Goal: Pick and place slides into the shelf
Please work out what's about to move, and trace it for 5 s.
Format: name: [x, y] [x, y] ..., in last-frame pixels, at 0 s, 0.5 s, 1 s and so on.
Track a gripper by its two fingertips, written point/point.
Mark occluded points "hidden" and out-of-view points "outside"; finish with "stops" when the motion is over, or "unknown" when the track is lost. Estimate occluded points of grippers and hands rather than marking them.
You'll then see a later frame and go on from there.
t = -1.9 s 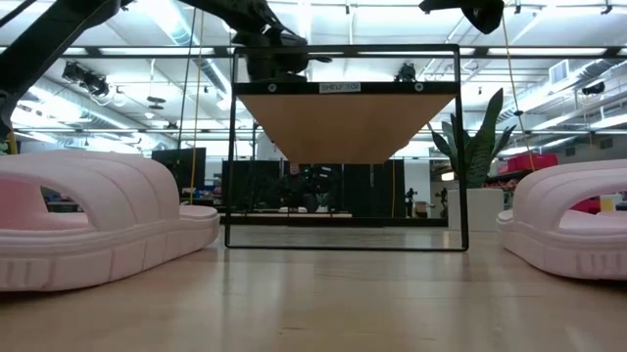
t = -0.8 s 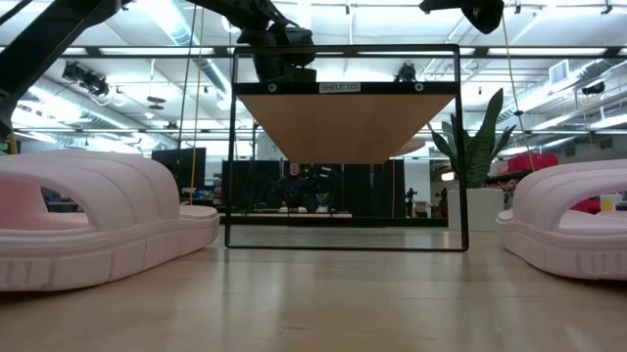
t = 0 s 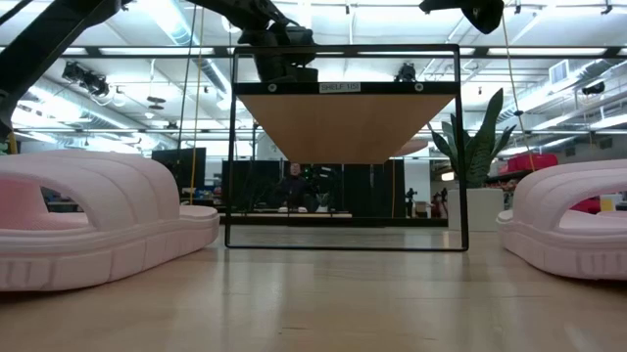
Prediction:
robot's left gripper: [293, 134]/[294, 133] [276, 138]/[277, 137] [245, 110]/[247, 107] outside outside outside [192, 23]/[191, 19] [182, 16]/[180, 11] [184, 15]/[183, 13] [196, 22]/[195, 19] [200, 18]/[198, 14]
robot's right gripper: outside/[420, 7] outside/[420, 7] outside/[421, 7] outside/[424, 7] outside/[427, 4] [437, 1]/[437, 13] outside/[521, 11] outside/[570, 9] [621, 45]/[617, 72] outside outside

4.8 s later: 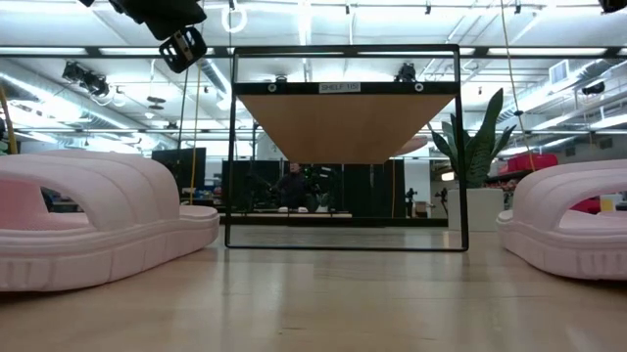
robot's left gripper: [199, 18]/[198, 15] [200, 17]/[198, 14] [203, 18]/[201, 15] [208, 23]/[207, 18] [211, 25]/[210, 22] stops

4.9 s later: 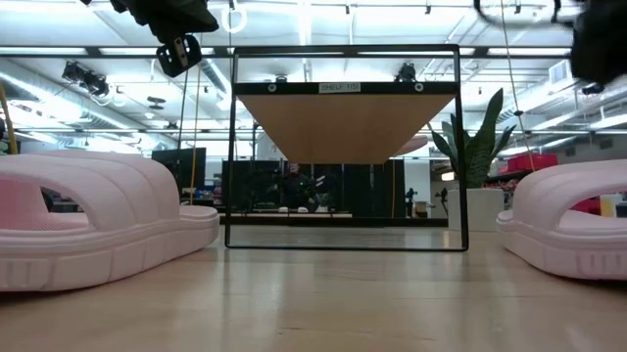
pink slide sandal: hidden hidden [510, 31] [440, 33] [409, 60] [388, 81] hidden hidden hidden hidden hidden
robot's right gripper: outside outside outside [453, 0]/[454, 1] [412, 41]/[412, 42] [401, 57]/[401, 58] [384, 76]/[385, 77] [385, 85]/[385, 86] [389, 94]/[390, 95] [389, 95]/[390, 96] [387, 91]/[387, 92]

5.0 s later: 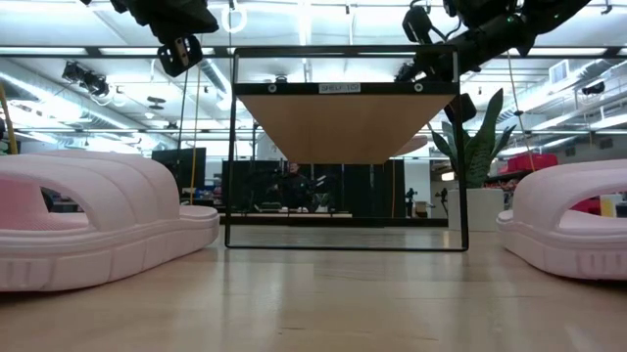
robot's right gripper: [387, 91]/[387, 92] [387, 93]/[388, 94] [388, 95]/[389, 96] [388, 94]/[390, 98] [387, 91]/[390, 99] [386, 90]/[391, 100] [385, 88]/[392, 102] [388, 92]/[396, 107] [385, 83]/[396, 104] [388, 91]/[402, 112] [388, 91]/[401, 112]

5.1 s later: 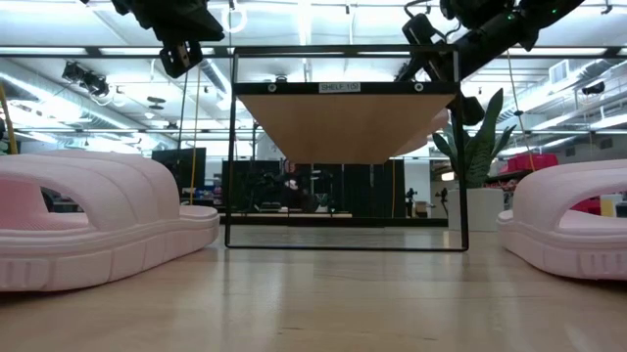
robot's right gripper: [388, 90]/[401, 112] [393, 89]/[408, 110] [408, 82]/[425, 101] [426, 78]/[444, 99] [430, 89]/[448, 108] [434, 110]/[453, 126] [416, 121]/[435, 137] [409, 118]/[428, 134] [410, 120]/[428, 135] [410, 113]/[428, 130] [430, 99]/[448, 117]

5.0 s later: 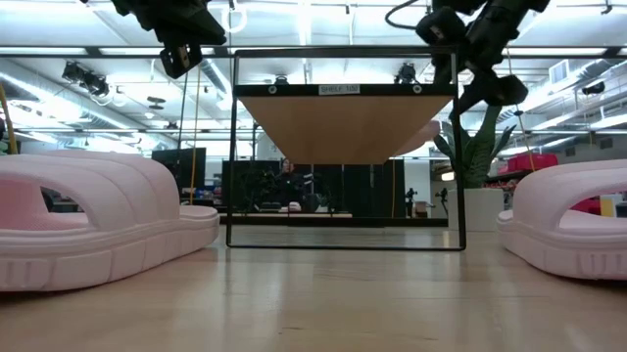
robot's left gripper: [221, 40]/[220, 34] [219, 38]/[218, 32] [215, 36]/[214, 30] [213, 40]/[211, 33] [212, 42]/[209, 35] [217, 34]/[215, 28] [220, 39]/[221, 27] [209, 47]/[211, 23] [197, 35]/[194, 7] [197, 34]/[193, 7] [195, 31]/[189, 3]
robot's right gripper: [430, 99]/[448, 117] [474, 70]/[492, 92] [534, 30]/[552, 61] outside/[621, 32] outside outside outside outside outside outside outside

